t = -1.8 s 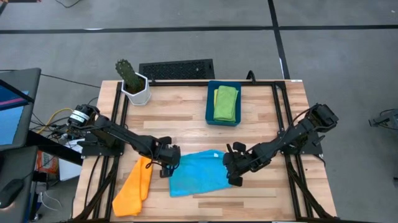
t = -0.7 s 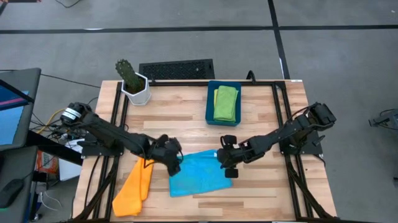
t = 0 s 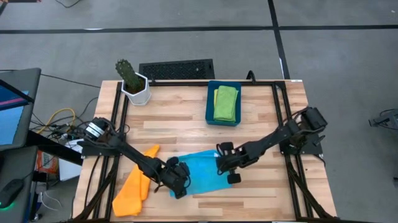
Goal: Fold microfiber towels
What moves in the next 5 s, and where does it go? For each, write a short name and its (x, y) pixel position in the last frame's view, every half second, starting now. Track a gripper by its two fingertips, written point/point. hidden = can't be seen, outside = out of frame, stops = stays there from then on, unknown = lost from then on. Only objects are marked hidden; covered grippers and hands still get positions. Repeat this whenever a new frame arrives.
robot's left gripper: (187, 179)/(187, 179) (184, 179)/(184, 179) (184, 179)/(184, 179) (183, 179)/(183, 179) (185, 174)/(185, 174) (188, 161)/(188, 161) (184, 161)/(184, 161) (186, 163)/(186, 163) (189, 185)/(189, 185) (183, 192)/(183, 192) (183, 192)/(183, 192)
robot's right gripper: (222, 165)/(222, 164) (221, 157)/(220, 157) (218, 159)/(218, 159) (216, 145)/(216, 144) (212, 137)/(212, 137) (211, 144)/(211, 144) (209, 148)/(209, 147) (208, 151)/(208, 150) (217, 176)/(217, 175) stops

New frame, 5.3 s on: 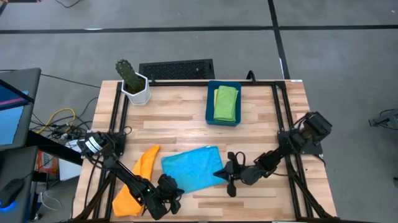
blue microfiber towel: (194, 170) (194, 170) (195, 170) (195, 168) (199, 162) stops
robot's left gripper: (183, 191)/(183, 191) (182, 190)/(182, 190) (182, 190)/(182, 190) (184, 188)/(184, 188) (186, 180)/(186, 180) (183, 174)/(183, 174) (183, 180)/(183, 180) (180, 177)/(180, 177) (178, 179)/(178, 179) (175, 179)/(175, 179) (190, 175)/(190, 175)
robot's right gripper: (213, 175)/(213, 174) (219, 180)/(219, 180) (221, 180)/(221, 179) (218, 171)/(218, 170) (213, 166)/(213, 165) (216, 175)/(216, 175) (218, 177)/(218, 176) (217, 178)/(217, 178) (209, 177)/(209, 177) (211, 178)/(211, 178) (219, 182)/(219, 181)

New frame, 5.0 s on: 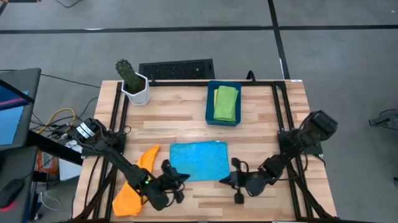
robot's left gripper: (190, 175)/(190, 175) (210, 173)/(210, 173) (209, 175)/(209, 175) (204, 176)/(204, 176) (207, 177)/(207, 177) (211, 179)/(211, 179) (210, 182)/(210, 182) (211, 185)/(211, 185) (201, 183)/(201, 183) stops
robot's right gripper: (219, 182)/(219, 181) (230, 182)/(229, 177) (227, 180)/(227, 174) (228, 180)/(228, 176) (228, 180)/(228, 176) (228, 180)/(228, 176) (227, 182)/(227, 179) (217, 175)/(217, 174) (214, 177)/(213, 176) (207, 179)/(207, 178) (200, 187)/(200, 186)

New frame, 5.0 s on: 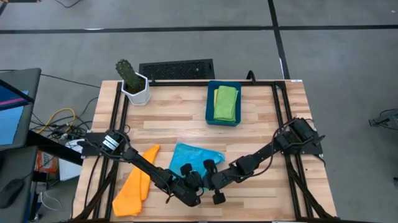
robot's left gripper: (201, 184)/(201, 184) (199, 186)/(199, 186) (191, 184)/(191, 184) (191, 185)/(191, 185) (191, 184)/(191, 184) (191, 184)/(191, 184) (191, 184)/(191, 184) (191, 184)/(191, 184) (191, 184)/(191, 184) (192, 192)/(192, 192) (201, 185)/(201, 185)
robot's right gripper: (200, 187)/(200, 186) (201, 186)/(201, 185) (199, 187)/(199, 186) (197, 189)/(197, 188) (196, 190)/(195, 189) (195, 189)/(194, 188) (193, 189)/(193, 188) (195, 191)/(194, 188) (193, 194)/(190, 186) (191, 188)/(189, 180) (215, 182)/(213, 175)

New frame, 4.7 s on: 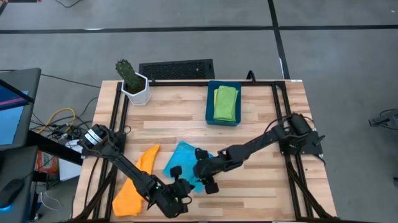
robot's right gripper: (197, 182)/(194, 174) (220, 187)/(218, 181) (217, 181)/(216, 176) (211, 167)/(210, 162) (208, 154)/(208, 149) (206, 165)/(206, 161) (204, 164)/(204, 160) (203, 164)/(203, 160) (198, 160)/(198, 156) (195, 159)/(196, 154) (199, 182)/(199, 177)

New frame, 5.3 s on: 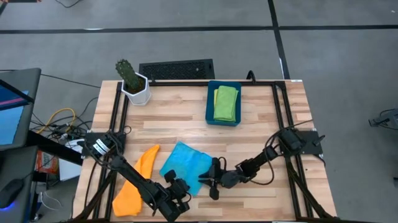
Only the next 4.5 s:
robot's left gripper: (190, 187)/(190, 187) (183, 180)/(183, 180) (174, 179)/(174, 179) (169, 177)/(170, 178) (165, 176)/(167, 178) (161, 173)/(163, 174) (162, 168)/(164, 169) (166, 170)/(166, 170) (167, 170)/(167, 170) (177, 176)/(177, 176)
robot's right gripper: (199, 182)/(200, 178) (196, 189)/(195, 184) (193, 191)/(193, 186) (190, 192)/(190, 186) (185, 186)/(184, 181) (182, 185)/(182, 179) (187, 183)/(187, 177) (188, 184)/(188, 178) (194, 186)/(194, 181) (195, 184)/(196, 180)

